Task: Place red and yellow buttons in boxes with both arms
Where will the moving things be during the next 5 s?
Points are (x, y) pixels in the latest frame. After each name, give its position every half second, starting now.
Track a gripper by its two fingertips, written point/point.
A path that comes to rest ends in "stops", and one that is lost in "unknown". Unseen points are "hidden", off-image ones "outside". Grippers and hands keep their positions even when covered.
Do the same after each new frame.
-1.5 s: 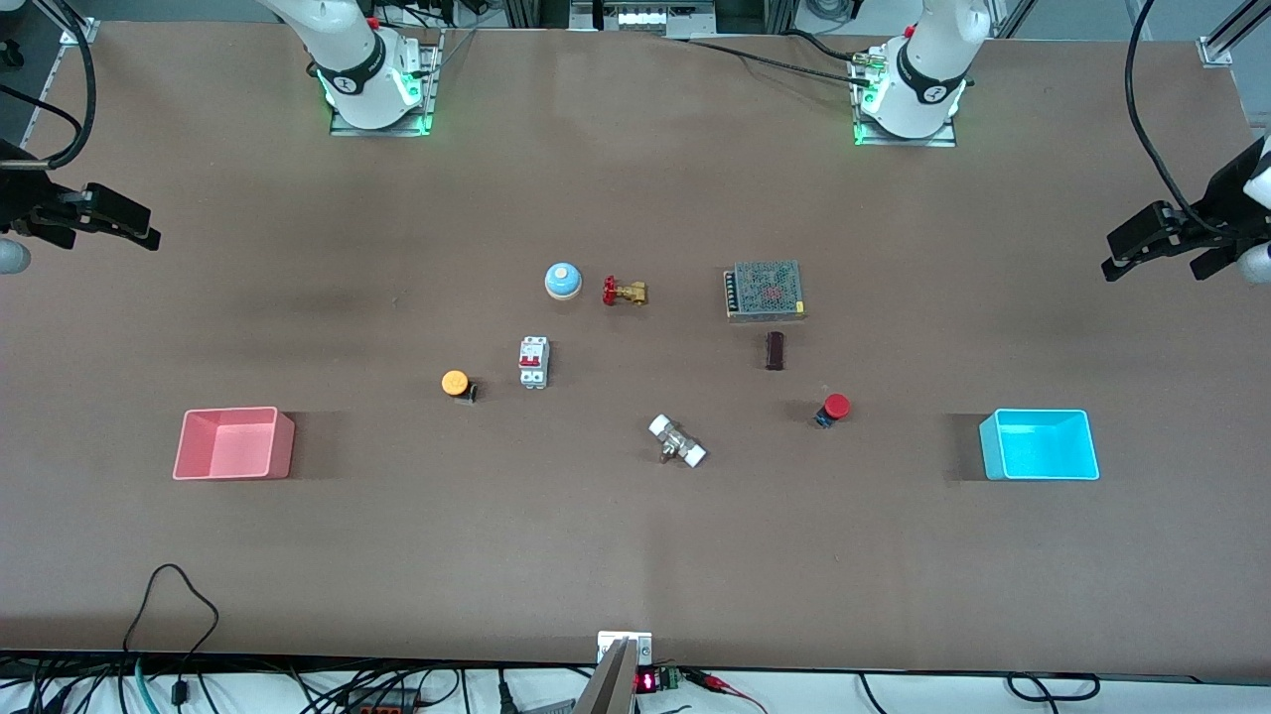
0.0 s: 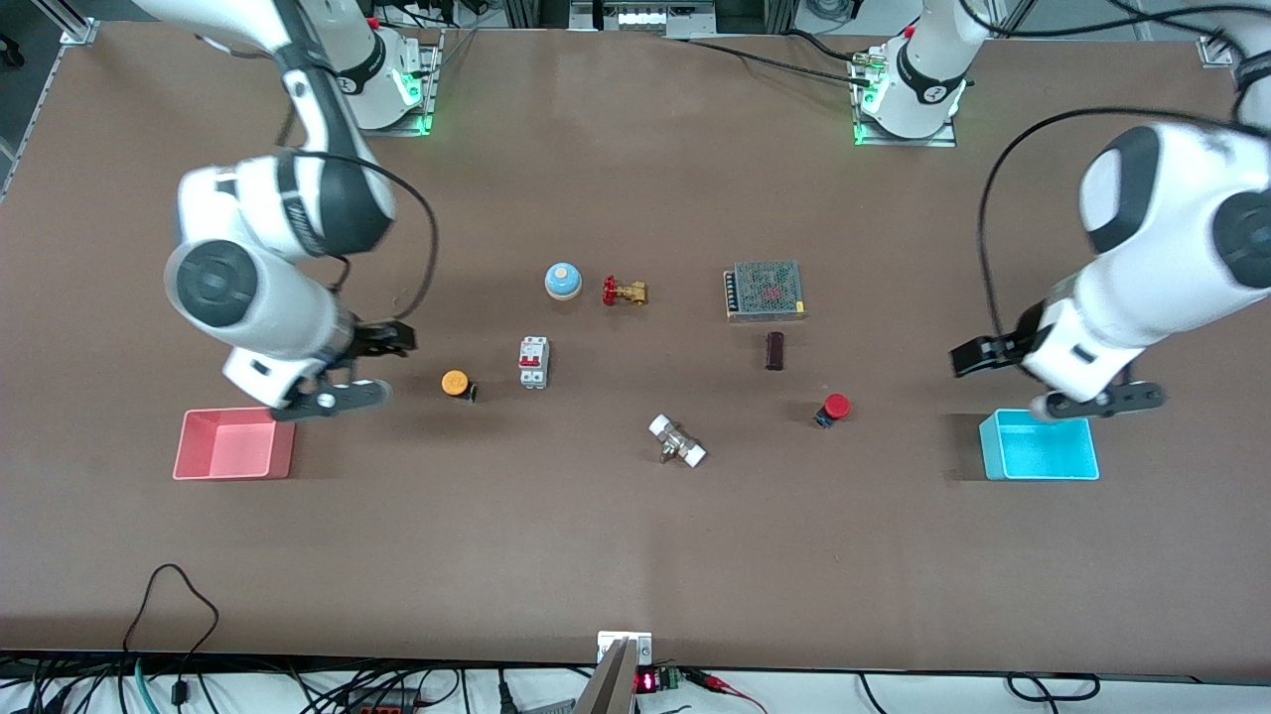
yellow push button: (459, 385) (459, 385) (459, 385) (462, 383) (466, 380) (435, 389) (394, 401) (353, 414) (257, 423) (228, 435) (241, 446)
red push button: (832, 411) (832, 411) (832, 411) (832, 411) (832, 412) (880, 421) (942, 431) (1003, 442) (1043, 438) stops
robot's left gripper: (955, 370)/(1020, 362) (869, 402)/(926, 389) (820, 411)/(873, 397) (814, 407)/(857, 395) (823, 406)/(845, 400) (843, 418)/(865, 411) (925, 429)/(949, 423) (995, 436)/(1020, 433) (1047, 432)/(1073, 432) (1037, 431)/(1063, 432) (1030, 440)/(1077, 442)
robot's right gripper: (336, 364)/(400, 352) (393, 389)/(451, 377) (408, 391)/(465, 382) (424, 385)/(479, 378) (425, 382)/(478, 375) (434, 382)/(469, 378) (437, 390)/(459, 387) (336, 409)/(359, 409) (209, 415)/(234, 417) (204, 431)/(228, 430) (229, 437)/(252, 436)

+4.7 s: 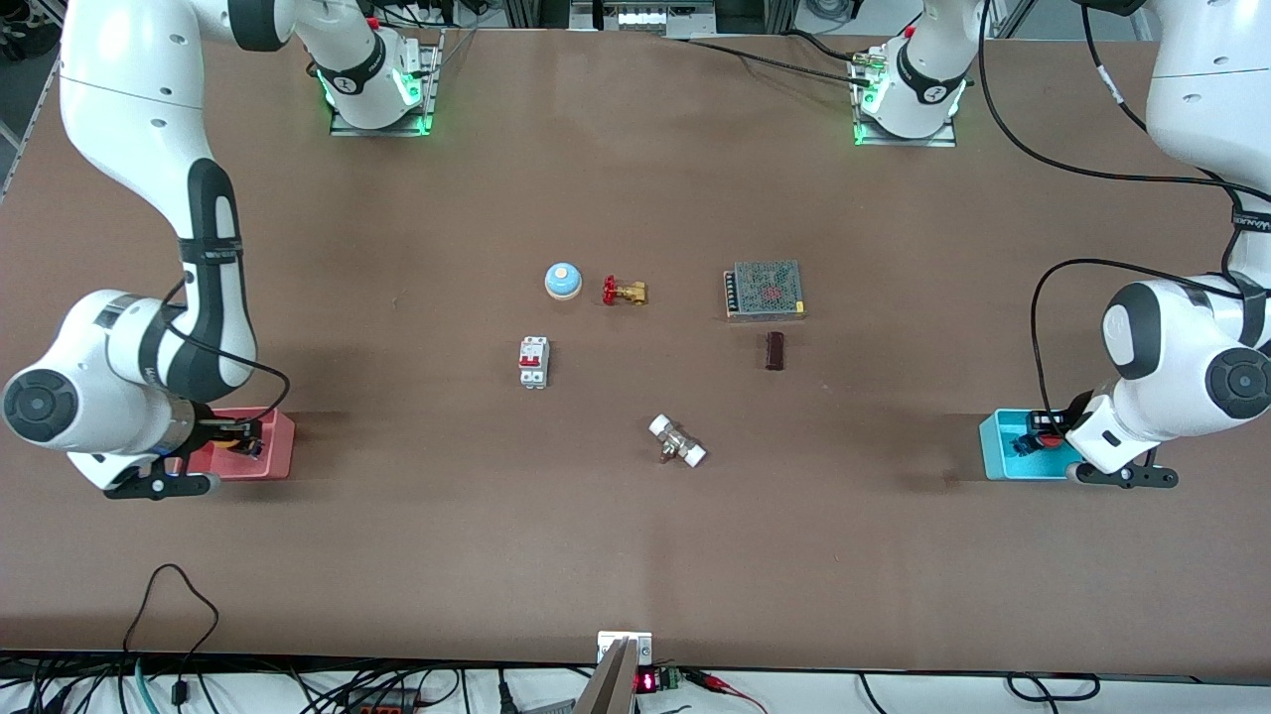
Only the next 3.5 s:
robot's left gripper: (1031, 432)/(1058, 433) (1033, 450)/(1093, 451) (1017, 423)/(1082, 421) (1045, 360)/(1122, 359) (1064, 300)/(1146, 300) (1092, 283)/(1175, 286) stops
robot's right gripper: (222, 435)/(245, 434) (227, 440)/(250, 438) (220, 444)/(244, 442) (208, 449)/(264, 446) (164, 415)/(225, 410) (151, 375)/(217, 366) (129, 340)/(203, 333) (65, 283)/(147, 278)

